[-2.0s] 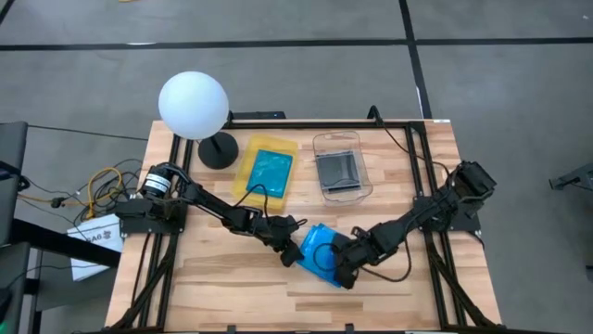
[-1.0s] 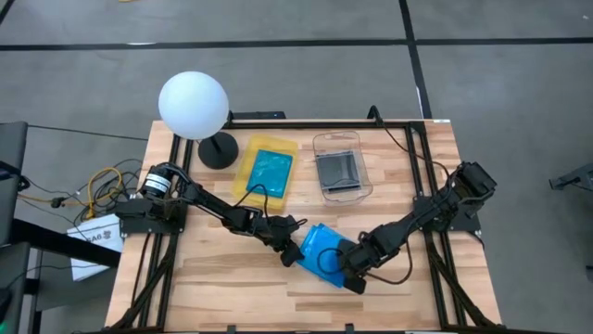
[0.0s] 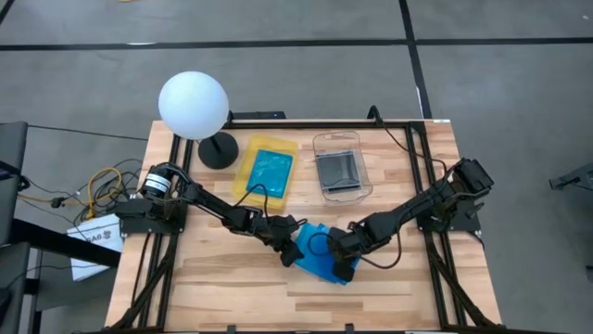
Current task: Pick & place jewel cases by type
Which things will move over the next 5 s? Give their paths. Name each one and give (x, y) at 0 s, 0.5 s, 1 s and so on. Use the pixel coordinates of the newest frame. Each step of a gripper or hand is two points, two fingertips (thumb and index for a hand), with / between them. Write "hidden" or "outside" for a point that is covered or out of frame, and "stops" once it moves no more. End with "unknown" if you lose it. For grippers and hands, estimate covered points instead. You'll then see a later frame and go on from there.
blue plastic sleeve: (319, 250) (320, 250) (323, 243) (325, 215) (318, 187) (300, 170) (273, 160) (251, 153) (255, 155) (266, 161) (266, 165)
blue plastic sleeve: (333, 253) (333, 253) (335, 240) stops
robot's left gripper: (301, 250)/(304, 256) (302, 251)/(304, 254) (307, 247)/(307, 248) (311, 224)/(312, 225) (307, 199)/(308, 200) (299, 187)/(300, 187) (270, 177)/(272, 177) (253, 171)/(254, 171) (260, 171)/(260, 170) (273, 171)/(273, 170) (272, 176)/(273, 175)
robot's right gripper: (340, 259)/(340, 259) (344, 262)/(344, 262) (360, 250)/(360, 250) (361, 241)/(361, 241) (358, 235)/(358, 235) (354, 224)/(354, 224) (351, 214)/(351, 214) (340, 206)/(340, 206) (339, 201)/(339, 201) stops

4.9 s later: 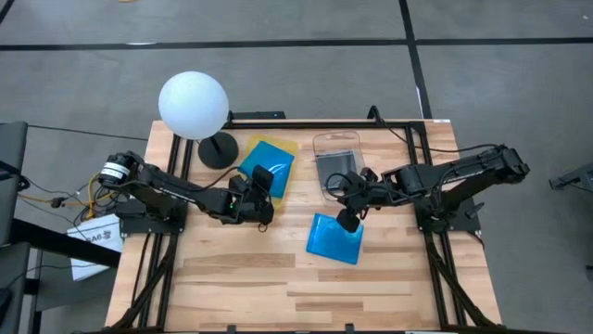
robot's left gripper: (272, 176)/(272, 175) (270, 170)/(271, 169) (270, 173)/(271, 170) (270, 178)/(273, 173) (271, 182)/(274, 176) (273, 186)/(276, 179) (273, 186)/(277, 180) (273, 191)/(278, 185) (273, 191)/(278, 185) (273, 185)/(279, 179) (276, 186)/(286, 177)

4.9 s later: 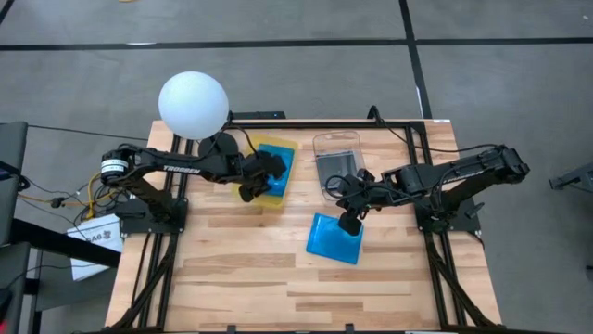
blue plastic sleeve: (335, 238) (335, 238) (335, 238) (335, 238) (335, 238) (335, 238) (335, 238) (335, 238) (319, 242) (324, 244) (330, 245)
robot's left gripper: (273, 187)/(283, 178) (299, 187)/(307, 182) (295, 218)/(305, 222) (288, 235)/(297, 244) (284, 246)/(293, 256) (286, 250)/(297, 258) (298, 242)/(309, 246) (305, 240)/(316, 243) (305, 239)/(316, 243) (307, 238)/(316, 242) (318, 242)/(322, 243)
robot's right gripper: (338, 204)/(338, 204) (340, 209)/(340, 209) (355, 226)/(355, 226) (374, 243)/(374, 243) (389, 257)/(389, 257) (390, 261)/(390, 261) (380, 249)/(380, 249) (367, 236)/(367, 236) (343, 238)/(343, 238) (344, 241)/(344, 241) (369, 240)/(369, 240)

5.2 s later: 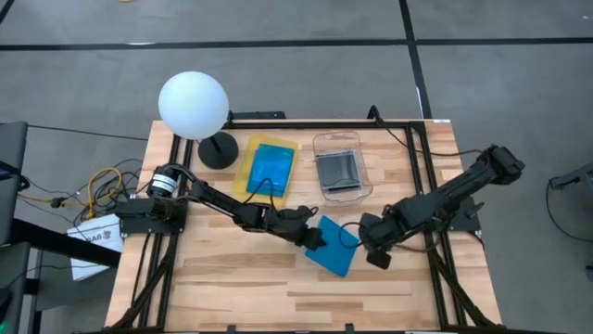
blue plastic sleeve: (332, 246) (338, 225) (322, 194) (308, 176) (296, 170) (286, 168) (280, 167) (274, 167) (269, 169) stops
robot's left gripper: (324, 243)/(327, 244) (328, 223)/(329, 223) (311, 196)/(312, 196) (299, 177)/(300, 177) (286, 176)/(286, 176) (276, 170)/(277, 170) (267, 174)/(268, 173) (263, 164)/(264, 165) (262, 160)/(262, 161) (264, 169)/(263, 170) (269, 171)/(269, 173)
robot's right gripper: (377, 243)/(377, 243) (385, 242)/(385, 242) (388, 240)/(388, 240) (385, 238)/(385, 238) (380, 232)/(380, 232) (370, 231)/(370, 231) (365, 223)/(365, 223) (361, 217)/(361, 217) (358, 222)/(358, 222) (352, 224)/(352, 224) (351, 224)/(351, 224)

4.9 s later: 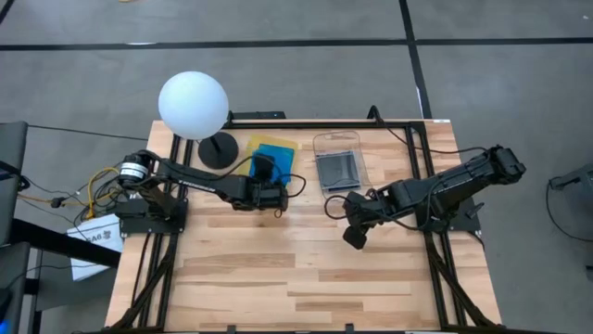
robot's left gripper: (269, 170)/(268, 172) (269, 172)/(268, 175) (268, 166)/(264, 177) (273, 165)/(269, 179) (284, 165)/(286, 181) (296, 157)/(303, 172) (300, 163)/(308, 177) (301, 169)/(310, 181) (300, 167)/(309, 179) (300, 171)/(309, 181) (302, 186)/(310, 197)
robot's right gripper: (351, 224)/(351, 224) (351, 225)/(351, 225) (352, 228)/(352, 228) (353, 232)/(353, 232) (353, 223)/(353, 223) (375, 221)/(375, 221) (403, 217)/(403, 217) (402, 220)/(402, 220) (393, 219)/(393, 219) (375, 212)/(375, 212) (374, 211)/(374, 211)

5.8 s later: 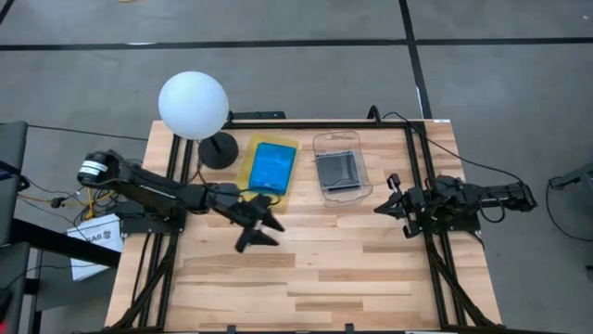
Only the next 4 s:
human hand: outside outside outside outside outside outside (0, 316)/(4, 304) (0, 309)/(10, 298) (1, 299)/(11, 297)
robot's left gripper: (287, 232)/(281, 244) (249, 227)/(241, 240) (241, 218)/(233, 232) (232, 206)/(227, 221) stops

